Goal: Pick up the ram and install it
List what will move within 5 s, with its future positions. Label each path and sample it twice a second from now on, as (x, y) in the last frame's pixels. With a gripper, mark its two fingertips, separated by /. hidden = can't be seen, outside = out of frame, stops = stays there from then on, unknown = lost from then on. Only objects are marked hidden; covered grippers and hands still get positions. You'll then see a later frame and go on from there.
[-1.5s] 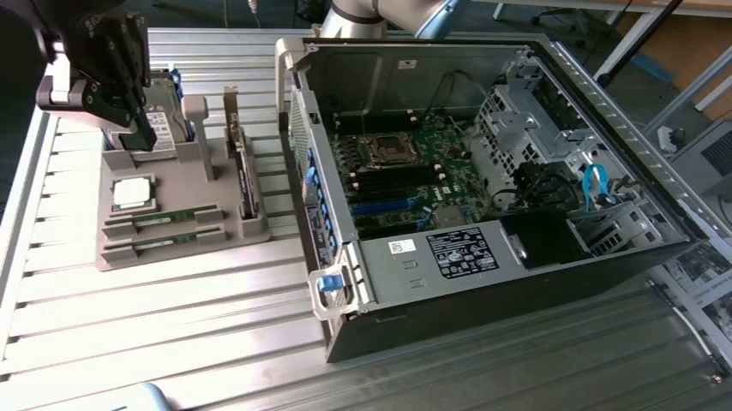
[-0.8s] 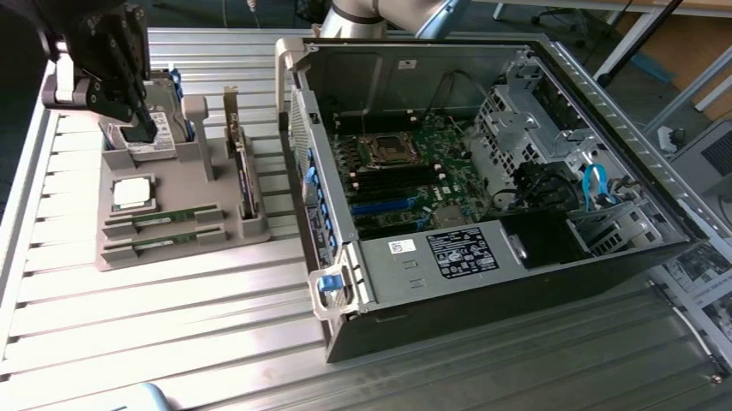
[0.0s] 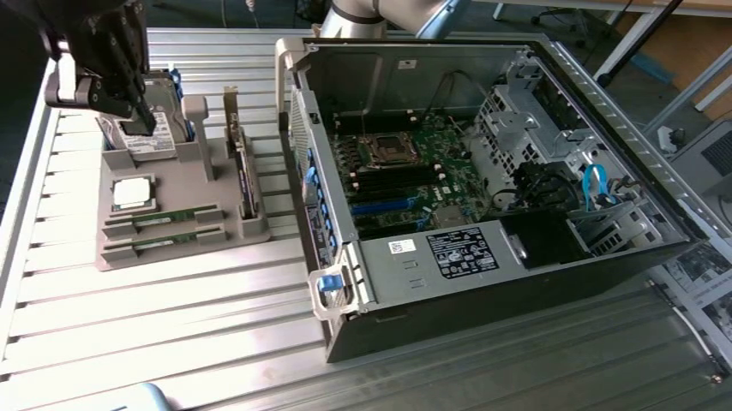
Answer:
gripper: (142, 127)/(142, 127) (129, 128)/(128, 129) (128, 128)/(128, 129) (130, 124)/(126, 133) (132, 118)/(124, 139) (132, 118)/(124, 139) (132, 119)/(125, 141) (133, 122)/(125, 143) stops

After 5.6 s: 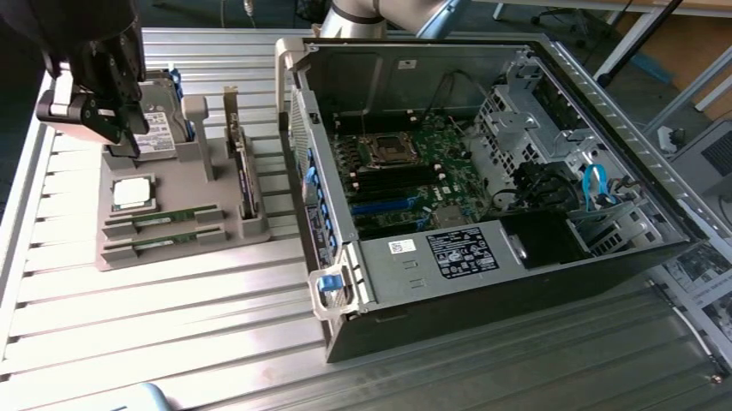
gripper: (136, 129)/(128, 150) (136, 131)/(129, 152) (137, 133)/(129, 153) (137, 134)/(130, 155) (138, 136)/(131, 156) (139, 137)/(132, 158) (139, 139)/(132, 160) (140, 140)/(133, 161) stops

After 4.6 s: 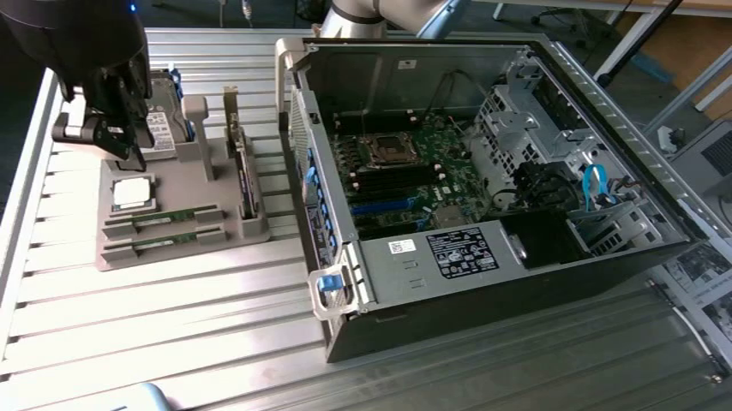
gripper: (141, 144)/(134, 164) (142, 145)/(135, 165) (142, 146)/(135, 167) (143, 148)/(136, 168) (143, 149)/(136, 169) (144, 150)/(137, 171) (145, 152)/(138, 172) (145, 153)/(138, 173) stops

